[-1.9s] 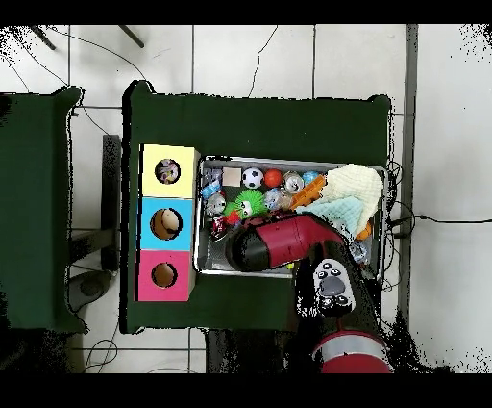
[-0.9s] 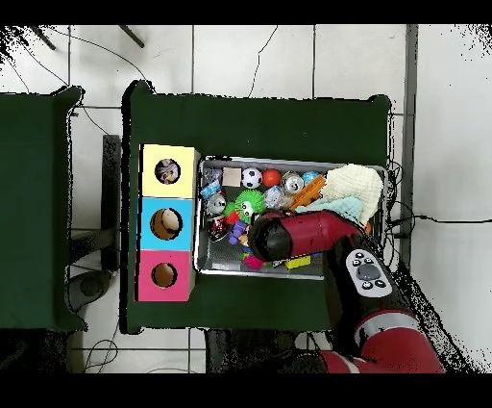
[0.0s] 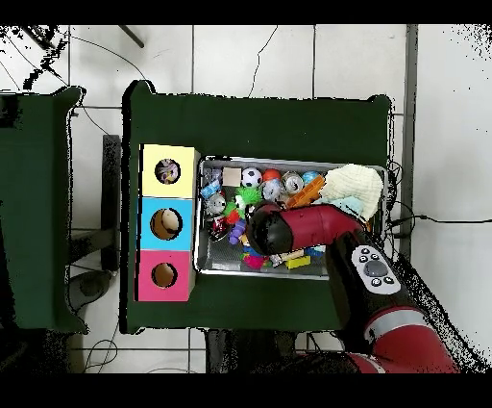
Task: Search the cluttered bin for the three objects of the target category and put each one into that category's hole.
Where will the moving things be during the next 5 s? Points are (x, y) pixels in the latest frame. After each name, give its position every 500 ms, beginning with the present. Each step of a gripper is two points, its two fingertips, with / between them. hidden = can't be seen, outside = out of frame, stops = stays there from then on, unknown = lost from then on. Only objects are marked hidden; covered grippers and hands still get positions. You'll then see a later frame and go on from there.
green spiky ball: (248, 202) (246, 199) (245, 199) (243, 199) (238, 199) (232, 196) (226, 197) (220, 207) (211, 225) (211, 244) (214, 256)
gripper: (258, 205)/(272, 203) (252, 200)/(266, 198) (247, 199)/(261, 196) (241, 201)/(255, 198) (237, 201)/(237, 201) (231, 199)/(231, 199) (225, 202)/(225, 202) (221, 213)/(221, 213) (212, 232)/(212, 232) (212, 253)/(212, 253) (207, 268)/(220, 266)

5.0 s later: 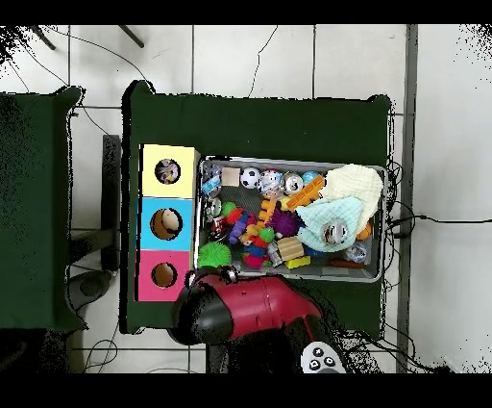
gripper: (207, 268)/(220, 266) (203, 265)/(219, 263) (207, 263)/(223, 261) (232, 254)/(248, 254) (245, 245)/(260, 246) (254, 239)/(269, 240) (270, 232)/(285, 231) (267, 212)/(282, 208) (259, 204)/(273, 197) (272, 199)/(285, 192) (292, 199)/(306, 193)

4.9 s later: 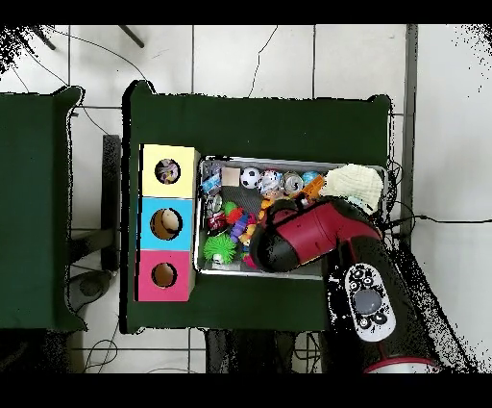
light blue cloth: (331, 222) (331, 222) (334, 221) (336, 220) (337, 219) (336, 219) (326, 216) (310, 212) (297, 212) (282, 217) (270, 230)
cream cloth: (352, 196) (352, 196) (354, 196) (355, 195) (355, 194) (355, 194) (348, 194) (335, 195) (322, 198) (310, 200) (306, 201)
green spiky ball: hidden hidden hidden hidden hidden hidden hidden (354, 182) (352, 182) (346, 186) (344, 186)
long orange toy brick: (305, 192) (305, 192) (309, 195) (309, 195) (307, 194) (306, 195) (292, 193) (274, 192) (264, 191) (261, 194) (259, 196)
crumpled paper ball: (271, 182) (271, 182) (269, 182) (268, 182) (268, 182) (268, 182) (267, 181) (259, 180) (254, 179) stops
gripper: (288, 199)/(302, 192) (300, 204)/(314, 198) (305, 206)/(318, 201) (313, 203)/(326, 199) (313, 201)/(326, 198) (318, 199)/(321, 198) (309, 198)/(311, 197) (281, 203)/(283, 202) (271, 209)/(273, 208) (256, 218)/(258, 217) (239, 235)/(240, 235)

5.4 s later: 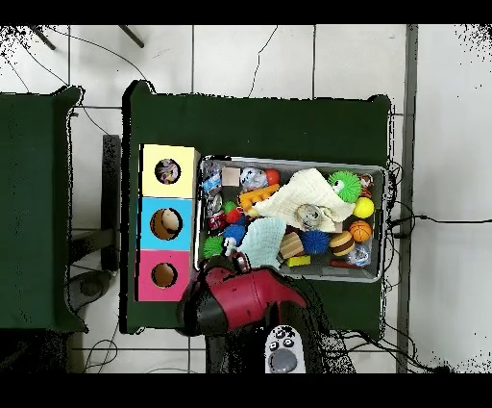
light blue cloth: (260, 244) (258, 252) (257, 255) (256, 258) stops
cream cloth: (305, 201) (305, 201) (305, 201) (305, 201) (305, 201) (305, 201) (307, 200) (310, 200) (310, 200) (305, 202) (286, 212)
blue spiky ball with eyes: (235, 237) (232, 249) (233, 254) stops
gripper: (231, 251)/(233, 251) (232, 259)/(234, 259) (237, 259)/(252, 256) (247, 250)/(263, 248) (262, 234)/(277, 233) (269, 218)/(283, 217) (273, 209)/(287, 206) (277, 205)/(290, 202) (284, 200)/(284, 200) (278, 208)/(278, 208) (262, 221)/(262, 221)

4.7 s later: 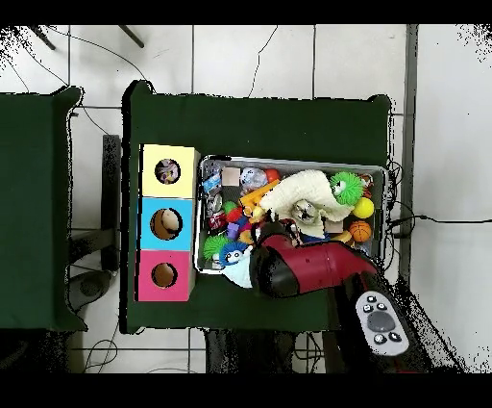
cream cloth: (303, 203) (278, 212) (265, 213) (260, 218) (251, 222) (230, 234) (226, 239) stops
gripper: (274, 215)/(274, 215) (253, 225)/(253, 225) (242, 240)/(242, 240) (239, 246)/(239, 246) (222, 247)/(222, 247) (189, 255)/(189, 255) (190, 257)/(206, 256) (204, 255)/(220, 254) (247, 241)/(263, 244) (272, 219)/(290, 221) (289, 203)/(305, 203)

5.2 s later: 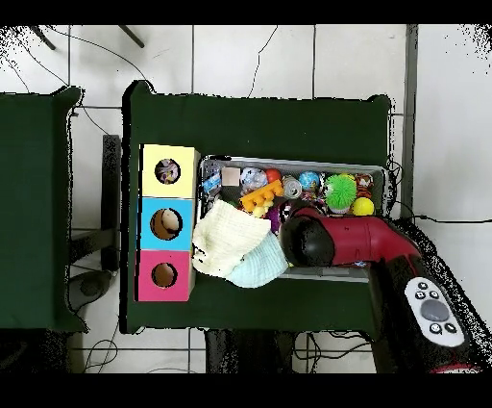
green spiky ball: (341, 192) (341, 192) (341, 192) (341, 191) (344, 188) (346, 188) (337, 193) (333, 194) stops
gripper: (293, 201)/(309, 201) (290, 201)/(305, 199) (296, 201)/(310, 199) (302, 199)/(316, 197) (312, 190)/(327, 189) (313, 191)/(328, 189) (306, 199)/(320, 197) (302, 202)/(316, 201) (302, 201)/(316, 200) (306, 199)/(307, 199) (307, 200)/(308, 200)

